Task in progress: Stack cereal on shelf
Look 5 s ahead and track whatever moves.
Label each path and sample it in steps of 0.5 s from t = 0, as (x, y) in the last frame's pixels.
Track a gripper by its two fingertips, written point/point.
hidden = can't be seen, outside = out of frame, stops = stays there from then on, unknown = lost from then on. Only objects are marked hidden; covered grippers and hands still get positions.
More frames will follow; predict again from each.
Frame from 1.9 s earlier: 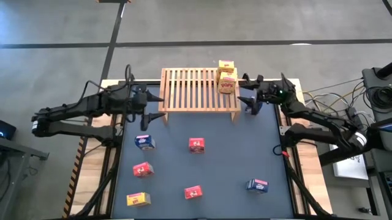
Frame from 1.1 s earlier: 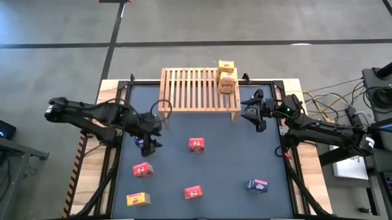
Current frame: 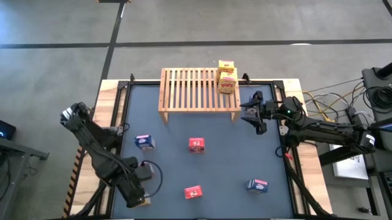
yellow cereal box: (138, 199) (138, 199) (138, 199) (138, 199) (138, 199) (138, 199) (138, 199) (141, 196) (149, 183) (160, 165) (167, 153)
robot's left gripper: (140, 180)/(143, 192) (136, 187)/(139, 202) (135, 189)/(138, 203) (136, 191)/(138, 205) (136, 192)/(139, 205) (137, 192)/(140, 205) (137, 191)/(139, 201) (139, 193)/(141, 201) (143, 177)/(146, 185) (156, 159)/(158, 168) (163, 144)/(166, 153)
robot's right gripper: (241, 116)/(240, 106) (241, 116)/(240, 106) (241, 116)/(240, 105) (241, 116)/(240, 105) (241, 116)/(240, 105) (241, 116)/(240, 105) (240, 115)/(240, 105) (240, 114)/(240, 104) (241, 113)/(240, 103) (241, 117)/(240, 107) (230, 127)/(228, 116)

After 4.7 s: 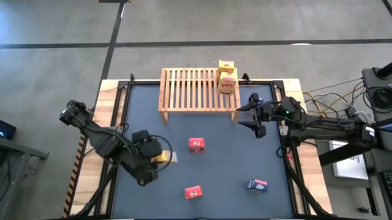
yellow cereal box: (164, 157) (170, 151) (175, 146) (177, 145) (178, 145) (177, 145) (177, 145) (183, 141) (210, 119) (228, 103) (230, 100)
robot's left gripper: (160, 151)/(162, 160) (167, 141)/(170, 150) (174, 140)/(177, 149) (176, 139)/(179, 148) (177, 138)/(179, 148) (177, 139)/(180, 148) (177, 139)/(180, 148) (165, 126)/(170, 139) (157, 129)/(162, 141) (157, 127)/(159, 138) (157, 128)/(158, 138)
robot's right gripper: (238, 121)/(236, 111) (224, 131)/(221, 121) (209, 144)/(206, 133) (195, 144)/(192, 134) (187, 149)/(184, 139) (185, 149)/(181, 139) (184, 147)/(182, 141) (189, 143)/(187, 137) (218, 122)/(217, 116) (231, 108)/(232, 101) (235, 103)/(235, 97)

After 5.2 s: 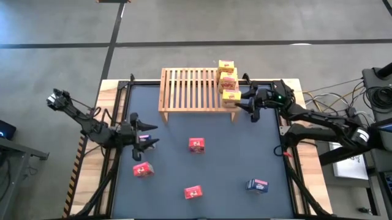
robot's left gripper: (158, 128)/(159, 139) (159, 128)/(160, 140) (158, 127)/(159, 138) (158, 128)/(159, 139) (158, 128)/(159, 139) (158, 128)/(159, 139) (158, 128)/(159, 139) (158, 127)/(160, 138) (159, 123)/(161, 133) (151, 125)/(154, 134) (146, 131)/(149, 139)
robot's right gripper: (235, 103)/(235, 97) (234, 104)/(233, 98) (232, 102)/(232, 97) (231, 101)/(231, 95) (232, 101)/(232, 93) (232, 102)/(232, 94) (238, 102)/(238, 95) (243, 111)/(243, 103) (249, 115)/(247, 106) stops

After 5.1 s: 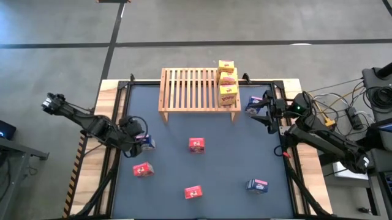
blue cereal box: (145, 142) (145, 142) (145, 142) (146, 142) (150, 139) (163, 128) (177, 114) (181, 98) (174, 91) stops
robot's left gripper: (144, 132)/(147, 141) (143, 135)/(146, 143) (141, 136)/(144, 144) (142, 137)/(145, 144) (146, 137)/(147, 142) (156, 125)/(158, 130) (173, 110)/(174, 116) (181, 88)/(182, 94) (192, 79)/(192, 86) (188, 70)/(188, 76) (166, 78)/(167, 85)

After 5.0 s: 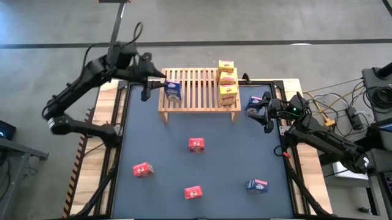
blue cereal box: (173, 90) (173, 90) (173, 90) (175, 88) (180, 83) (188, 77) (197, 70) stops
robot's left gripper: (166, 78)/(167, 85) (160, 82)/(162, 92) (167, 84)/(168, 94) (174, 87)/(174, 93) (177, 80)/(178, 85) (188, 73)/(188, 78) (195, 69)/(195, 74) (194, 68)/(195, 74) (193, 70)/(195, 77) (180, 71)/(182, 79) (163, 80)/(166, 88)
robot's right gripper: (246, 115)/(246, 107) (246, 114)/(246, 106) (246, 114)/(246, 106) (246, 114)/(246, 106) (246, 113)/(246, 106) (246, 113)/(246, 105) (246, 114)/(246, 106) (246, 114)/(246, 106) (246, 114)/(246, 106) (246, 114)/(246, 106) (246, 106)/(248, 100)

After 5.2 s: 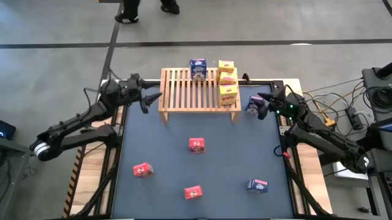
robot's left gripper: (159, 84)/(162, 93) (158, 91)/(161, 101) (159, 91)/(162, 100) (160, 92)/(163, 101) (160, 93)/(164, 102) (162, 95)/(165, 104) stops
robot's right gripper: (250, 100)/(255, 95) (255, 98)/(261, 95) (250, 104)/(257, 100) (245, 107)/(251, 102) (251, 108)/(256, 101) (251, 106)/(256, 97) (251, 107)/(256, 97) (253, 105)/(257, 98) (252, 106)/(257, 96) (252, 107)/(256, 99) (253, 104)/(256, 99)

